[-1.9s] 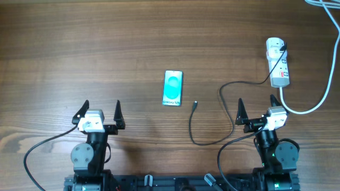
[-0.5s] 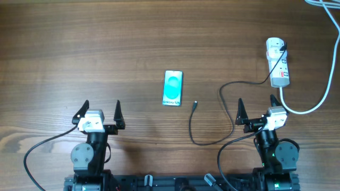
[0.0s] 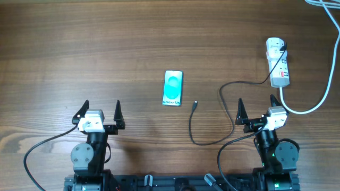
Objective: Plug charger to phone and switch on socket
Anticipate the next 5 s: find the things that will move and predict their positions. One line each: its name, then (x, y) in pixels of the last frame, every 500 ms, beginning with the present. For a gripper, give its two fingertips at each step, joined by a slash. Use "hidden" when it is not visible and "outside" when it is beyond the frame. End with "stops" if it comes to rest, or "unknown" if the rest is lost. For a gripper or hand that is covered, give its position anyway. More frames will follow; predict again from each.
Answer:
blue-screen Galaxy phone: (173, 88) (173, 88) (173, 88) (173, 88) (173, 88) (173, 88) (173, 88) (173, 88) (173, 88) (174, 88) (178, 80)
robot's left gripper: (88, 101)/(118, 101) (99, 97)/(127, 102) (92, 88)/(121, 92) (122, 80)/(146, 74) (149, 67)/(177, 65) (160, 80)/(184, 80) (162, 81)/(185, 83) (164, 85)/(187, 86) (163, 86)/(186, 89) (165, 87)/(182, 90) (175, 86)/(191, 79)

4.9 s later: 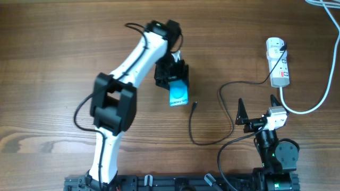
blue-screen Galaxy phone: (178, 87) (177, 53) (172, 51) (170, 50) (170, 50) (168, 48) stops
robot's left gripper: (171, 89)/(188, 86) (175, 60)/(178, 40) (169, 57)/(170, 36) (169, 57)/(170, 36) (169, 57)/(170, 36) (165, 55)/(166, 34) stops

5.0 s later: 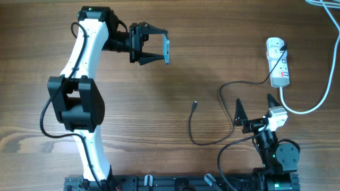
robot's right gripper: (238, 100)/(266, 95) (227, 110)/(233, 103) (224, 92)/(246, 86) (224, 79)/(248, 78) (226, 93)/(251, 98) (237, 77)/(265, 84) (225, 81)/(252, 76) (214, 81)/(239, 75) (155, 67)/(186, 57) (158, 49)/(177, 46) (162, 46)/(169, 45)

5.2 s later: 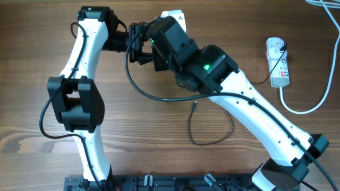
robot's left gripper: (165, 54)/(166, 33) (165, 57)/(165, 26) (165, 52)/(165, 30) (165, 51)/(165, 32) (166, 51)/(166, 33) (168, 51)/(168, 35) (168, 43)/(168, 42) (157, 47)/(157, 46) (131, 61)/(131, 61) (147, 51)/(147, 51) (144, 52)/(144, 52)
robot's right gripper: (163, 46)/(167, 46) (166, 45)/(167, 45) (173, 45)/(173, 46) (174, 46)/(174, 47) (174, 43)/(174, 44) (174, 44)/(174, 45) (173, 43)/(174, 45) (190, 21)/(209, 49) (191, 73)/(222, 73) (204, 94)/(236, 94) (191, 108)/(211, 112)

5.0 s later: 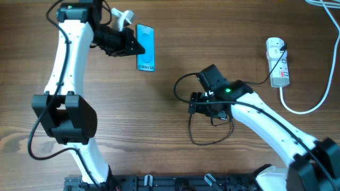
blue-screen Galaxy phone: (146, 48) (142, 52) (140, 53) (141, 52) (141, 52) (141, 52) (143, 50) (157, 39) (175, 41) (187, 48) (187, 48)
black charger cable plug: hidden hidden hidden hidden hidden hidden hidden hidden (181, 94) (183, 84) (183, 81)
robot's left gripper: (144, 52)/(144, 52) (141, 54)/(141, 54) (139, 54)/(139, 54) (139, 54)/(139, 54) (139, 54)/(139, 54) (139, 54)/(139, 54) (139, 54)/(139, 54) (156, 43)/(156, 43) (182, 51)/(182, 51) stops
robot's right gripper: (191, 108)/(211, 112) (192, 113)/(202, 116) (191, 112)/(201, 115) (191, 112)/(200, 114) (192, 111)/(197, 112) (192, 111)/(197, 112) (194, 111)/(195, 111) (185, 112)/(185, 112) (178, 105)/(178, 105) (184, 91)/(184, 91) (183, 87)/(183, 87)

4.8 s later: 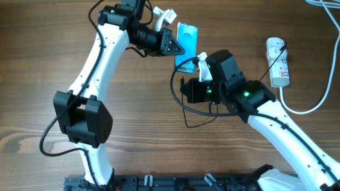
blue-screen Galaxy phone: (186, 48) (188, 48) (186, 48) (183, 47) (169, 50) (165, 65) (171, 83) (168, 84) stops
black charger cable plug: (182, 82) (184, 79) (184, 78) (182, 77) (170, 77) (166, 90) (171, 106) (168, 106) stops
robot's left gripper: (183, 51)/(183, 51) (184, 52)/(184, 52) (184, 52)/(184, 52) (180, 51)/(180, 51) (177, 54)/(177, 54) (158, 79)/(158, 78) (170, 85)/(170, 85) (165, 87)/(169, 86) (152, 88)/(167, 87) (138, 72)/(166, 72) (130, 110)/(159, 108)
robot's right gripper: (182, 89)/(183, 89) (184, 86)/(184, 86) (184, 85)/(184, 85) (181, 81)/(181, 81) (172, 76)/(190, 75) (182, 96)/(207, 95) (182, 97)/(207, 97) (182, 97)/(207, 97) (183, 98)/(208, 98) (183, 99)/(208, 99) (221, 66)/(250, 75)

